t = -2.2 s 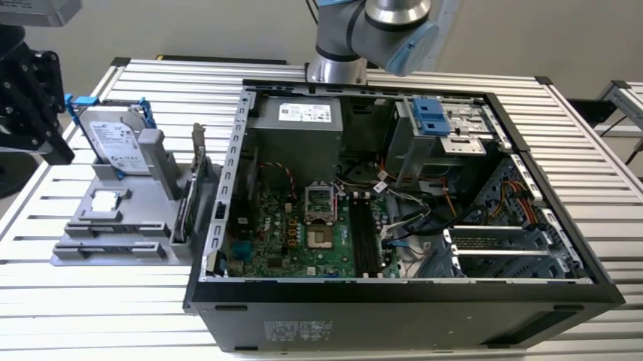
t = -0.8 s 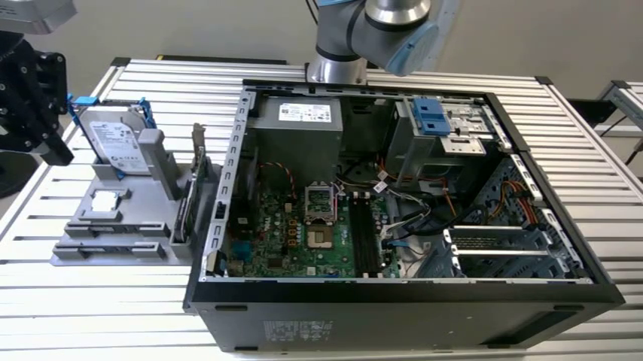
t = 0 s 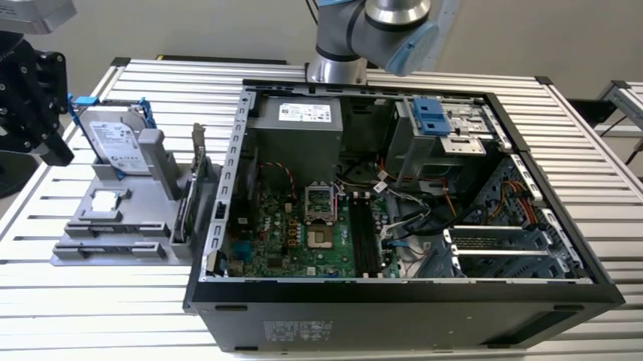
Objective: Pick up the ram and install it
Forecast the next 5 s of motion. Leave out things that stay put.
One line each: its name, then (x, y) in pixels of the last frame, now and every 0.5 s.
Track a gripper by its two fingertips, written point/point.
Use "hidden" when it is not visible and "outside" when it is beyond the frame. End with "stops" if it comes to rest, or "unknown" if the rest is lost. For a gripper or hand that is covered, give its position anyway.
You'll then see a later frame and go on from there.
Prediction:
gripper: (38, 176)/(72, 135) (27, 182)/(77, 124) (27, 182)/(77, 124) (27, 182)/(77, 124) (25, 183)/(75, 125) (25, 186)/(75, 127) (28, 188)/(76, 129) (31, 190)/(77, 132) (33, 192)/(78, 134) (35, 195)/(79, 136) (38, 197)/(81, 139)

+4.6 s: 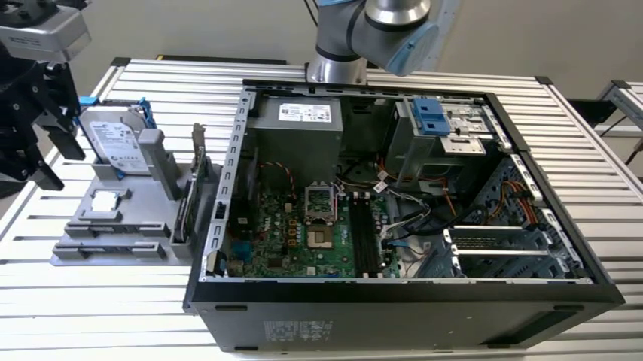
gripper: (36, 195)/(79, 137) (38, 198)/(81, 140) (41, 200)/(83, 142) (45, 204)/(85, 146) (48, 206)/(87, 148) (50, 208)/(89, 150) (52, 210)/(90, 152) (54, 212)/(91, 155) (56, 214)/(93, 157) stops

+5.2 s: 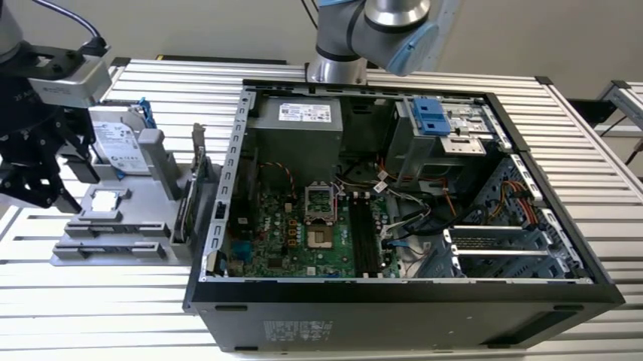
gripper: (56, 220)/(93, 162) (57, 221)/(94, 163) (59, 223)/(95, 165) (60, 226)/(96, 168) (61, 228)/(96, 170) (61, 228)/(96, 171) (62, 230)/(97, 172) (64, 233)/(99, 175) (67, 236)/(101, 178) (69, 238)/(103, 181) (71, 240)/(104, 184)

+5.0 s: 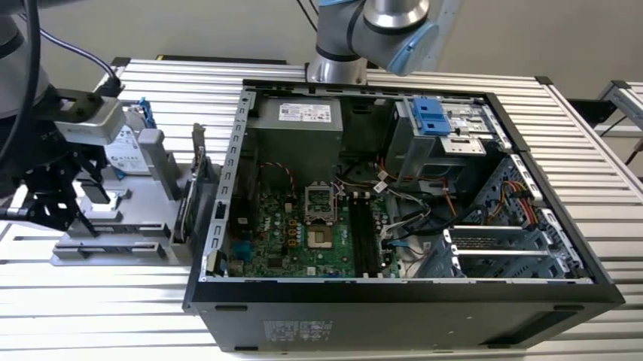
gripper: (71, 240)/(104, 184) (72, 243)/(104, 186) (74, 245)/(105, 188) (76, 247)/(106, 190) (78, 249)/(107, 192) (80, 251)/(108, 194) (81, 252)/(109, 196) (82, 254)/(110, 199) (84, 256)/(111, 201) (86, 258)/(112, 203) (88, 260)/(114, 205)

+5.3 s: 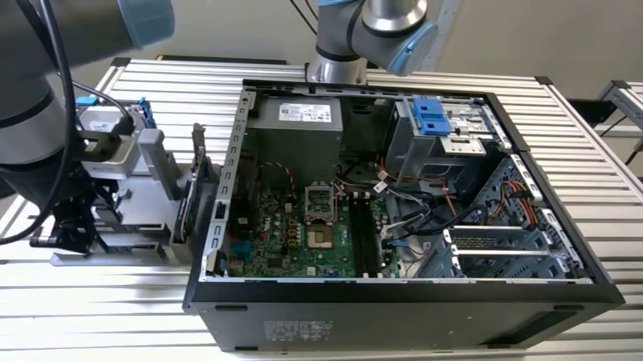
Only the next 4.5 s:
gripper: (89, 261)/(114, 206) (90, 263)/(115, 209) (90, 265)/(115, 211) (91, 267)/(115, 213) (92, 269)/(115, 215) (93, 270)/(116, 217) (94, 272)/(116, 218) stops

